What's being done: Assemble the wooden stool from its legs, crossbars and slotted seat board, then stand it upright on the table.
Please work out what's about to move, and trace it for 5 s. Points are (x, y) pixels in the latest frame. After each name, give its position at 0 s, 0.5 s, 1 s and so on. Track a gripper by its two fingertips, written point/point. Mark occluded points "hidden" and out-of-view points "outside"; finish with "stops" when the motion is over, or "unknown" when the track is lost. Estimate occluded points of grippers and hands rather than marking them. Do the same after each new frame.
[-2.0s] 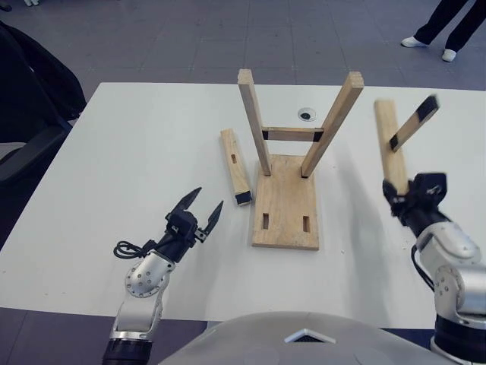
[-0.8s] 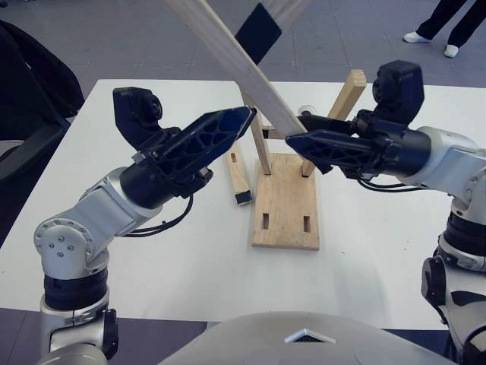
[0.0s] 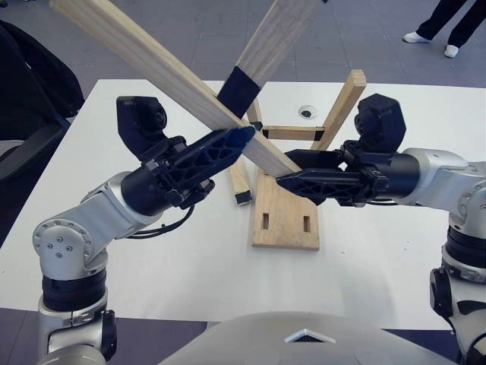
wooden leg with attached crossbar: (213, 83) (218, 89) (198, 94) (245, 154) (259, 176) (267, 180) (268, 185) (271, 188) (277, 187) (282, 191) (285, 199)
left gripper: (261, 125)/(255, 129) (257, 129)/(255, 132) (228, 124)/(232, 129) (247, 168)/(257, 186) (255, 184)/(266, 207) (261, 185)/(273, 208) (263, 190)/(273, 212) (265, 188)/(275, 213) (268, 181)/(280, 210) (267, 178)/(279, 213) (257, 181)/(270, 224)
right gripper: (276, 181)/(285, 153) (275, 188)/(283, 158) (311, 183)/(309, 158) (306, 214)/(312, 187) (308, 221)/(303, 194) (312, 218)/(303, 192) (313, 218)/(306, 192) (314, 219)/(309, 192) (316, 220)/(312, 192) stops

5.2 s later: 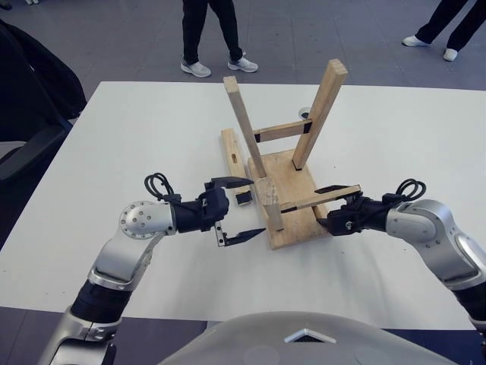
wooden stool seat with two legs and crossbar: (288, 167) (288, 167) (281, 168) (265, 165) (265, 164) (264, 164) (265, 163) (267, 161) (267, 161) (268, 161) (270, 160)
wooden leg with attached crossbar: (286, 203) (286, 203) (260, 204) (195, 179) (198, 180) (201, 181) (203, 181) (206, 179) (206, 179) (211, 180) (219, 182)
slotted wooden leg: (235, 167) (235, 167) (234, 167) (231, 165) (230, 166) (230, 166) (229, 166) (229, 166) (229, 166) (229, 166) (213, 161)
left gripper: (254, 182)/(266, 229) (251, 198)/(264, 229) (203, 155)/(224, 182) (87, 26)/(141, 46) (117, 45)/(163, 60) (146, 64)/(185, 74) (155, 63)/(192, 68) (113, 37)/(158, 40) (175, 188)/(197, 200) (202, 193)/(219, 205) (197, 182)/(210, 189)
right gripper: (317, 220)/(314, 192) (338, 209)/(349, 180) (318, 238)/(322, 208) (272, 222)/(281, 196) (277, 222)/(287, 196) (283, 221)/(293, 196) (287, 221)/(298, 196) (288, 219)/(298, 193) (293, 217)/(302, 191) stops

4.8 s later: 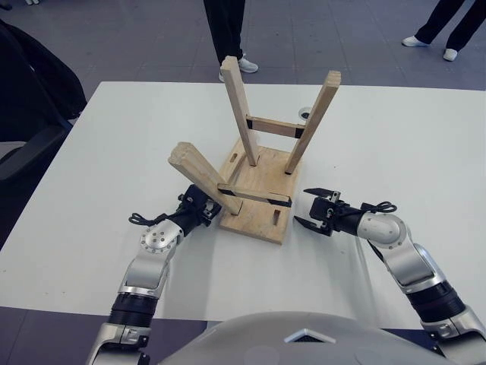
slotted wooden leg: (229, 166) (190, 154) (133, 72) hidden hidden hidden (278, 0) (291, 0) (358, 74) (368, 163) (333, 191)
left gripper: (210, 188)/(223, 196) (178, 173)/(190, 177) (110, 98)/(128, 100) outside (122, 0)/(163, 0) (172, 0)/(194, 0) (206, 2)/(215, 1) (175, 2)/(194, 1) (137, 94)/(161, 97) (166, 164)/(188, 178) (189, 170)/(211, 189)
right gripper: (294, 216)/(303, 191) (295, 214)/(305, 189) (315, 188)/(332, 167) (368, 87)/(391, 82) (286, 6)/(340, 0) (276, 2)/(314, 0) (274, 0)/(301, 0) (293, 0)/(318, 0) (323, 98)/(336, 88) (312, 194)/(317, 174) (290, 214)/(295, 192)

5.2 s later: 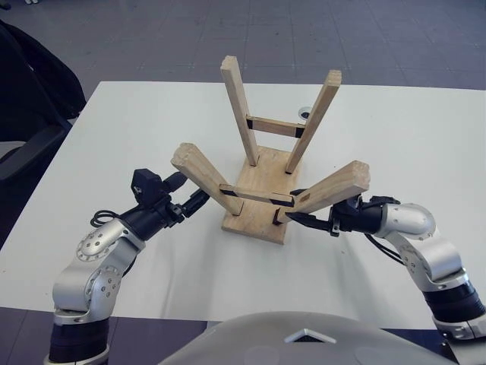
wooden stool seat with two legs and crossbar: (271, 160) (268, 161) (264, 161) (260, 149) (262, 138) (261, 138) (261, 138) (267, 137) (271, 136) (273, 136) (274, 134)
wooden leg with attached crossbar: (222, 183) (222, 186) (222, 189) (214, 168) (213, 151) (212, 151) (211, 150) (217, 148) (222, 147) (225, 147) (226, 147)
slotted wooden leg: (325, 192) (321, 194) (317, 197) (299, 180) (290, 166) (285, 166) (282, 166) (288, 165) (292, 165) (296, 165) (297, 164)
left gripper: (190, 171)/(212, 190) (138, 118)/(171, 137) (86, 65)/(130, 84) (182, 0)/(232, 40) (244, 95)/(264, 136) (249, 112)/(266, 149) (237, 124)/(253, 154) (160, 116)/(183, 128) (133, 131)/(158, 135) (182, 180)/(200, 192) (198, 197)/(215, 211)
right gripper: (285, 214)/(290, 192) (282, 216)/(290, 194) (280, 219)/(290, 195) (268, 202)/(281, 180) (263, 187)/(277, 167) (260, 187)/(272, 167) (259, 188)/(269, 168) (263, 187)/(275, 168) (267, 186)/(279, 167) (270, 186)/(283, 167) (277, 188)/(290, 167)

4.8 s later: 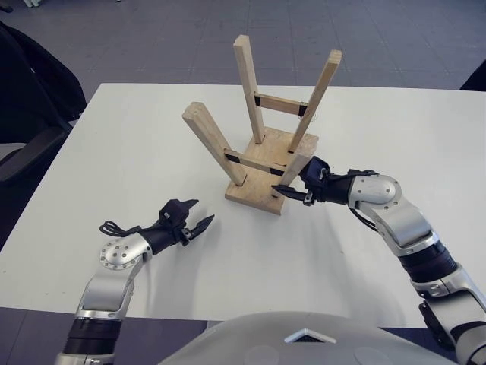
wooden stool seat with two legs and crossbar: (274, 135) (275, 133) (267, 130) (266, 128) (271, 129) (271, 131) (271, 130) (271, 130) (271, 130) (277, 129) (287, 127)
wooden leg with attached crossbar: (226, 148) (226, 145) (218, 142) (225, 143) (243, 147) (244, 148) (243, 148) (243, 148) (243, 148) (244, 144) (246, 139)
slotted wooden leg: (297, 165) (297, 163) (288, 159) (299, 152) (321, 146) stops
left gripper: (199, 200)/(215, 215) (197, 192)/(214, 205) (200, 175)/(218, 188) (210, 166)/(228, 179) (216, 165)/(235, 178) (195, 147)/(218, 159) (171, 120)/(199, 131) (176, 118)/(203, 129) (180, 119)/(207, 130) (182, 122)/(209, 133) (185, 126)/(211, 136)
right gripper: (271, 186)/(285, 167) (285, 189)/(298, 167) (289, 168)/(304, 149) (316, 124)/(342, 111) (341, 66)/(377, 51) (316, 45)/(348, 21) (302, 33)/(336, 14) (291, 49)/(325, 30) outside outside outside

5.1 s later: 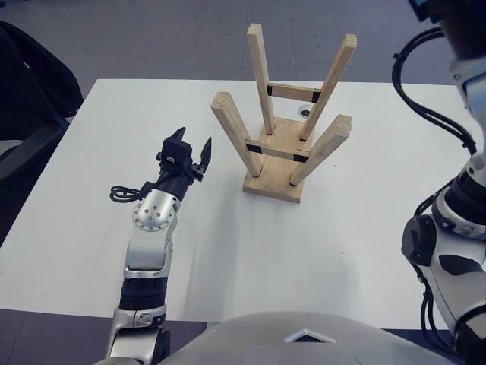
wooden stool seat with two legs and crossbar: (289, 126) (290, 123) (290, 122) (293, 122) (301, 123) (304, 123) (303, 123) (302, 122) (301, 125) stops
wooden leg with attached crossbar: (247, 138) (246, 131) (246, 129) (253, 131) (283, 140) (291, 142) (288, 141) (292, 141) (283, 142) stops
slotted wooden leg: (322, 149) (318, 146) (317, 145) (326, 144) (358, 137) (368, 136) (364, 136) (368, 132) (359, 137) stops
left gripper: (185, 127)/(211, 137) (185, 128)/(212, 137) (202, 138)/(225, 148) (225, 160)/(245, 172) (259, 178)/(274, 194) (216, 160)/(235, 173) (210, 160)/(230, 172) (205, 163)/(226, 174) (201, 166)/(221, 176) (204, 167)/(223, 178) (205, 169)/(225, 179)
right gripper: outside (297, 55)/(328, 38) (362, 88)/(394, 82) (340, 146)/(370, 137) (317, 194)/(343, 180) (277, 174)/(301, 159) (267, 166)/(286, 150) (280, 163)/(292, 154) (305, 195)/(314, 191) (322, 174)/(341, 170) (325, 163)/(340, 162)

